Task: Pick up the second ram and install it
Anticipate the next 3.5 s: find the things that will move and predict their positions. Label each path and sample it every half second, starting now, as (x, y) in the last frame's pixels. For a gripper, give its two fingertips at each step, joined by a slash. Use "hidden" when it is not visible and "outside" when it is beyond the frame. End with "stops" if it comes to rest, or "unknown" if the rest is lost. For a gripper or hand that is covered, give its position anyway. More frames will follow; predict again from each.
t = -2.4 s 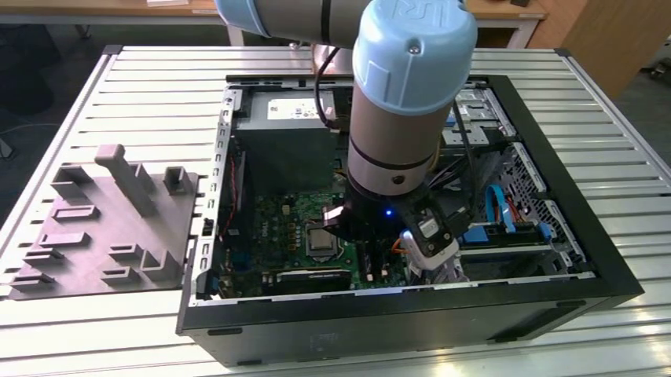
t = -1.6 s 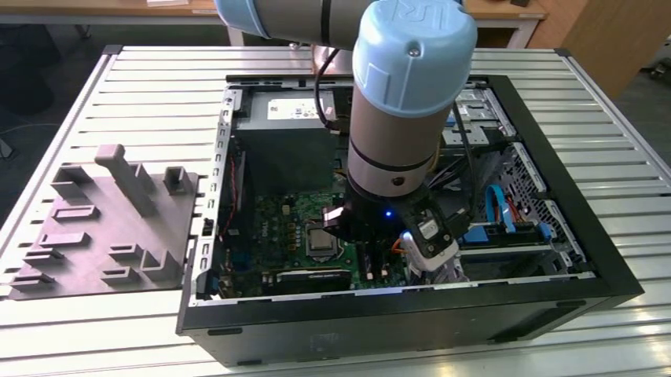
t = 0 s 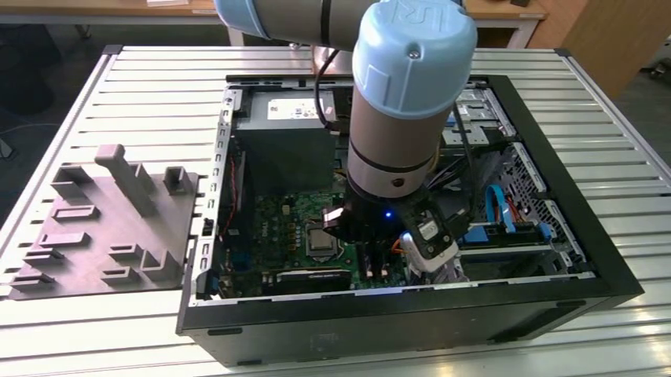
gripper: (372, 253)/(372, 253) (373, 247)/(373, 247) (375, 240)/(375, 240) (377, 233)/(377, 234) (377, 232)/(376, 232) (375, 223)/(375, 223) (373, 214)/(373, 214) (373, 210)/(373, 210)

